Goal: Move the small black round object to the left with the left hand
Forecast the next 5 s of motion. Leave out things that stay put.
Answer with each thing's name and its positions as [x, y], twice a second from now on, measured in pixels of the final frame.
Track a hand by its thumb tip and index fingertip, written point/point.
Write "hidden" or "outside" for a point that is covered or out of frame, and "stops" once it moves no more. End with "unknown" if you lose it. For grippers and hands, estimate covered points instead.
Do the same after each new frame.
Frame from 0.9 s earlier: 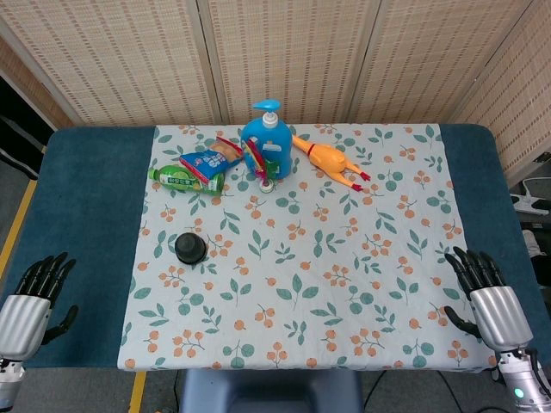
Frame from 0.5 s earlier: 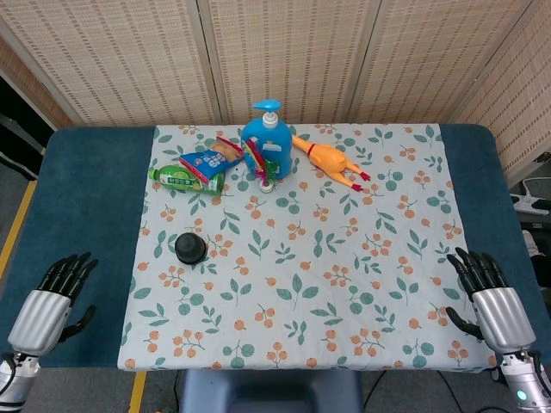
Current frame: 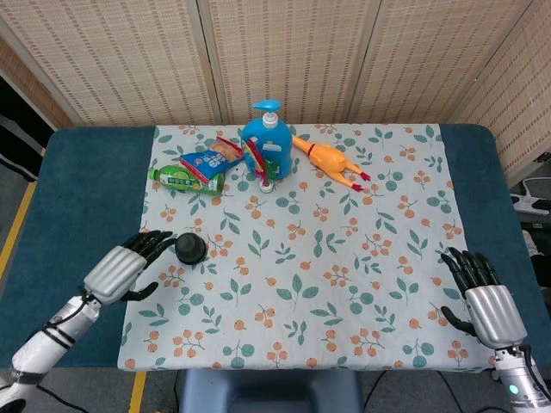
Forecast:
black dice cup lid: [189, 248] [189, 248] [191, 248] [191, 249] [191, 249] [191, 249] [191, 250] [190, 252] [189, 250] [186, 233] [187, 244]
black round dice tray: [191, 250] [191, 250] [191, 250] [191, 250] [191, 250] [191, 251] [191, 252] [191, 254] [191, 251] [188, 235] [189, 245]
left hand: [156, 284]/[176, 240] [176, 257]/[208, 211] [177, 266]/[205, 227] [181, 269]/[208, 231] [181, 269]/[206, 233] [181, 269]/[207, 231] [180, 269]/[204, 236] [180, 271]/[204, 239] [179, 269]/[204, 236] [177, 253]/[198, 217] [178, 262]/[199, 227]

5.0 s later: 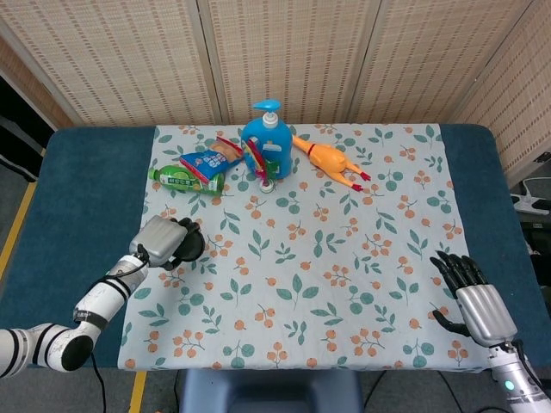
black dice cup lid: [187, 244] [173, 222] [168, 228] [167, 249] [165, 266] [165, 268] [165, 266] [165, 265] [161, 269] [144, 256] [126, 250]
black round dice tray: [189, 245] [175, 224] [170, 229] [169, 251] [167, 268] [167, 270] [167, 272] [166, 273] [161, 279] stops
left hand: [178, 262]/[199, 227] [164, 243]/[183, 205] [160, 248]/[179, 210] [160, 267]/[179, 232] [157, 281]/[178, 249] [155, 284]/[180, 247] [154, 284]/[181, 244] [153, 283]/[181, 242] [150, 284]/[178, 251] [137, 271]/[160, 239] [121, 269]/[141, 234]

